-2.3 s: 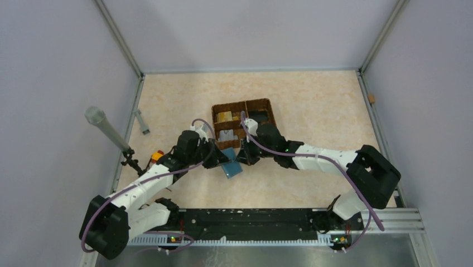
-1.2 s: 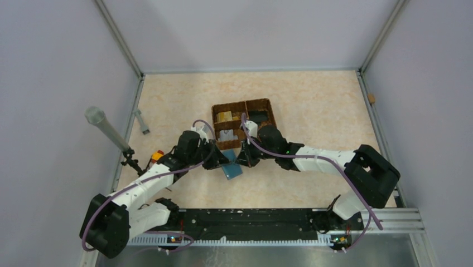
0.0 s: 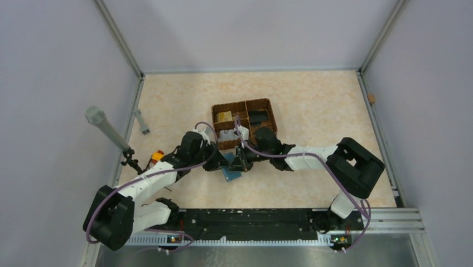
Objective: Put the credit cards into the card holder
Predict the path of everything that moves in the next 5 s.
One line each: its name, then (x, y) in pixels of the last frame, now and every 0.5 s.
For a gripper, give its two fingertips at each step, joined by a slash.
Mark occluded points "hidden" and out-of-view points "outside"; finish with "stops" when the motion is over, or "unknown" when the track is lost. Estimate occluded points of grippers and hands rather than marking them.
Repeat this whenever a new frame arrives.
blue card holder: (230, 167) (230, 167) (233, 156) (234, 156) (233, 158) (232, 159) (232, 160) stops
robot's left gripper: (229, 165)/(230, 164) (228, 163)/(229, 163) (232, 152)/(233, 152) (233, 154)/(234, 154) (233, 154)/(235, 154) (233, 154)/(236, 153) (232, 154)/(233, 154) (230, 158)/(231, 158) stops
robot's right gripper: (227, 170)/(227, 170) (236, 159)/(243, 152) (240, 166)/(250, 159) (236, 164)/(244, 157) (234, 164)/(240, 159) (235, 164)/(239, 160) (237, 159)/(246, 152) (240, 158)/(247, 154) (239, 159)/(241, 157) (240, 157)/(240, 157) (236, 160)/(236, 160)

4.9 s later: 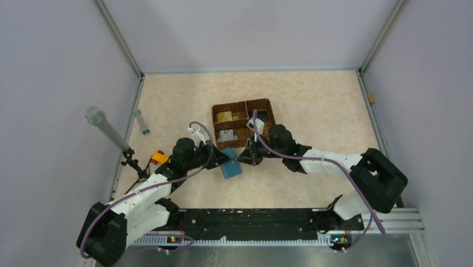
robot's right gripper: (236, 159)/(236, 159) (234, 163)/(234, 163) (233, 163)/(233, 163) (232, 164)/(232, 164) (232, 165)/(232, 165) (231, 168)/(231, 168) (228, 170)/(228, 170) (229, 166)/(231, 164) (243, 161)/(248, 152) (245, 169)/(246, 161) (240, 169)/(240, 164)

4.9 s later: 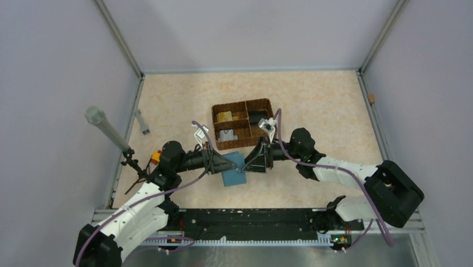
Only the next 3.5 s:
blue card holder: (234, 169) (234, 169) (233, 169) (232, 169) (232, 168) (244, 170) (250, 171) (253, 172)
robot's left gripper: (236, 164)/(236, 164) (236, 164)/(236, 164) (235, 164)/(236, 165) (235, 164)/(235, 165) (232, 162)/(234, 163) (213, 158)/(227, 155) (186, 148)/(201, 138) (154, 135)/(175, 127)
robot's right gripper: (241, 169)/(241, 164) (238, 171)/(238, 168) (236, 171)/(236, 168) (235, 170)/(235, 169) (232, 168)/(233, 167) (251, 172)/(254, 171) (263, 153)/(280, 150) (299, 128)/(323, 129)

